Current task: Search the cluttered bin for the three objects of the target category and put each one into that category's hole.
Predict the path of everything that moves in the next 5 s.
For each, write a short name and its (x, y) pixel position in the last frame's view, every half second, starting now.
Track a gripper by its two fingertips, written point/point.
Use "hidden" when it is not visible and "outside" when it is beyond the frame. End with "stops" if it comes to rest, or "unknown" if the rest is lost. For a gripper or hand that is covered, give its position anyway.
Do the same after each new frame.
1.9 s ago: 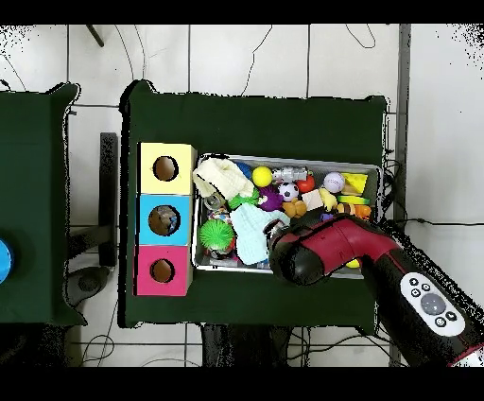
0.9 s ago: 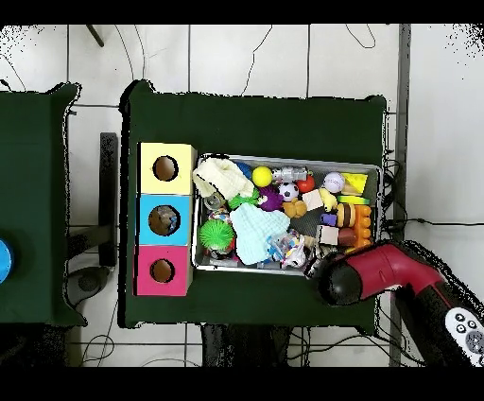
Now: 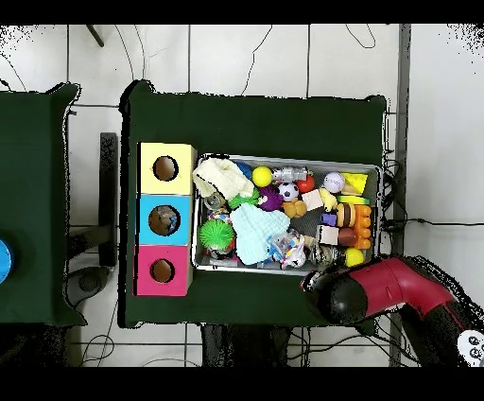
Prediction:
gripper: (326, 295)/(314, 285) (313, 294)/(300, 285) (305, 290)/(292, 281) (299, 286)/(286, 277) (289, 283)/(276, 275) (283, 280)/(270, 272) (283, 280)/(270, 272) (284, 279)/(272, 272) (280, 278)/(267, 272) stops

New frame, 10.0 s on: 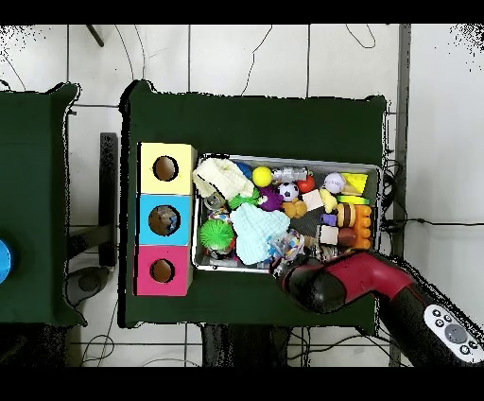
gripper: (284, 274)/(273, 266) (289, 270)/(278, 262) (292, 264)/(281, 255) (293, 263)/(281, 254) (290, 262)/(279, 253) (294, 261)/(282, 251) (299, 258)/(288, 248) (298, 257)/(287, 247) (286, 258)/(274, 249) stops

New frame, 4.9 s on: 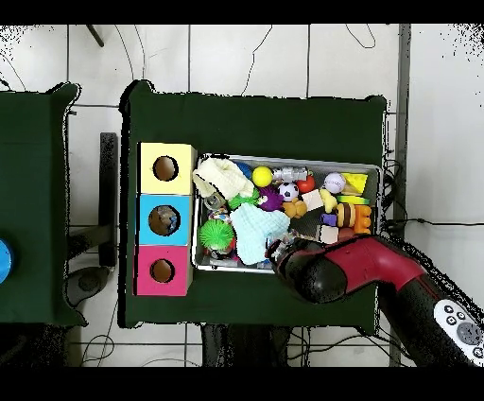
gripper: (284, 259)/(272, 250) (280, 260)/(269, 251) (278, 255)/(267, 247) (275, 251)/(264, 243) (276, 248)/(264, 241) (282, 236)/(270, 229) (287, 231)/(275, 224) (288, 232)/(276, 226) (291, 235)/(279, 228) (296, 233)/(284, 226) (297, 231)/(284, 224)

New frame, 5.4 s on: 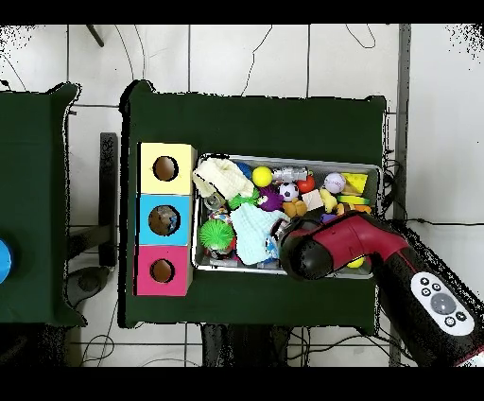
gripper: (292, 234)/(280, 227) (289, 238)/(277, 230) (290, 240)/(278, 233) (290, 243)/(278, 236) (289, 245)/(277, 237) (284, 242)/(284, 242) (285, 244)/(285, 244) (285, 245)/(281, 243) (288, 248)/(276, 240) stops

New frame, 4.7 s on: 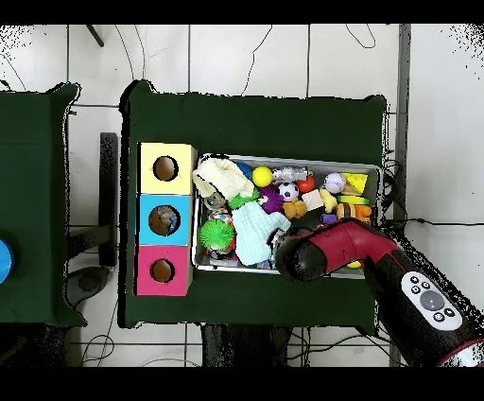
gripper: (288, 247)/(276, 239) (293, 244)/(281, 235) (295, 243)/(283, 234) (289, 246)/(277, 238) (290, 252)/(278, 243) (291, 260)/(280, 252) (292, 264)/(281, 255) (293, 265)/(282, 256) (293, 268)/(283, 258) stops

